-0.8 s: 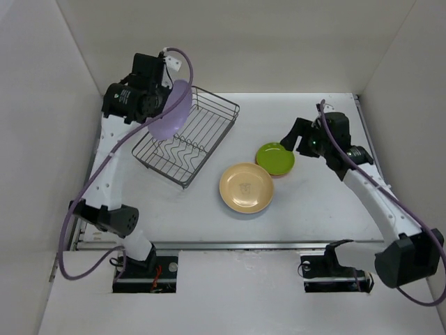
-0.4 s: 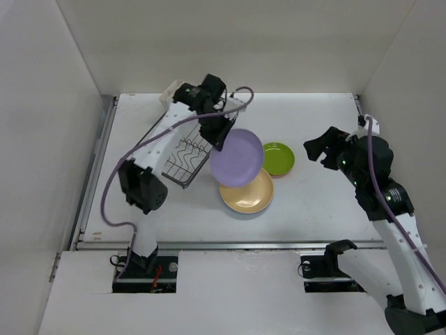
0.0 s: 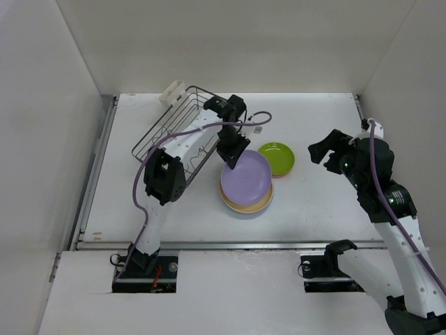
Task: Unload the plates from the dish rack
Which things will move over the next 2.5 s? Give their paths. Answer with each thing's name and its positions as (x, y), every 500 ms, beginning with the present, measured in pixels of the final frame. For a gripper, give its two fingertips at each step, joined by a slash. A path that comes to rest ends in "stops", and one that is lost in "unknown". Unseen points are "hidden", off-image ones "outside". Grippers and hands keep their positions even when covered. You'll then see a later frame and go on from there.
purple plate: (246, 177) (246, 188) stops
robot's left gripper: (230, 166)/(234, 168) (221, 169)/(233, 180) (181, 122)/(206, 136) (100, 163)/(134, 162) (105, 164)/(138, 163) (109, 163)/(141, 162)
robot's right gripper: (311, 146)/(330, 153) (311, 146)/(330, 153) (321, 150)/(344, 159) (338, 200)/(360, 204) (345, 220)/(363, 220) (345, 224)/(362, 223)

